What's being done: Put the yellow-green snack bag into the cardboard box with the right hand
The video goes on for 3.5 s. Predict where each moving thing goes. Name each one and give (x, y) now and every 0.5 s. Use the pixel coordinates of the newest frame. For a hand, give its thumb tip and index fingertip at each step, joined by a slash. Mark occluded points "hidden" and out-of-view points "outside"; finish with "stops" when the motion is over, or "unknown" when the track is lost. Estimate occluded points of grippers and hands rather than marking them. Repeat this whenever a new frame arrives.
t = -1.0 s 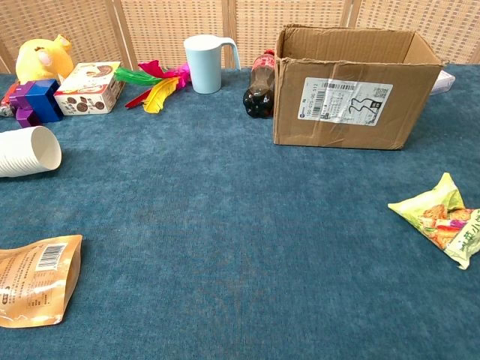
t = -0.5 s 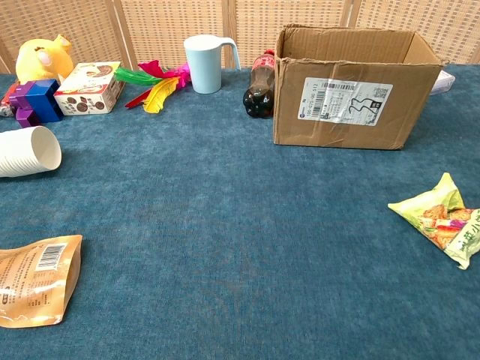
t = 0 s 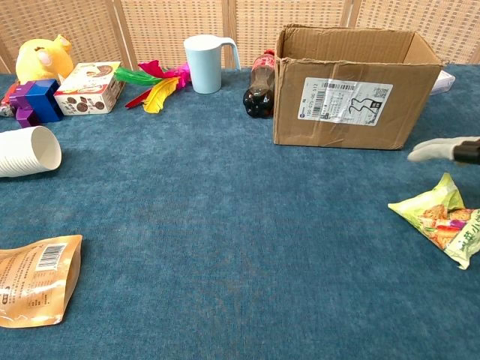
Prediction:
yellow-green snack bag: (445, 219) (447, 218) (455, 140) (425, 22) (393, 13) hidden hidden hidden
right robot hand: (478, 214)/(408, 157) (464, 245)/(416, 199) (473, 174)/(435, 114) (437, 32)/(406, 14) (395, 24)/(371, 0) (383, 26)/(367, 0) outside outside

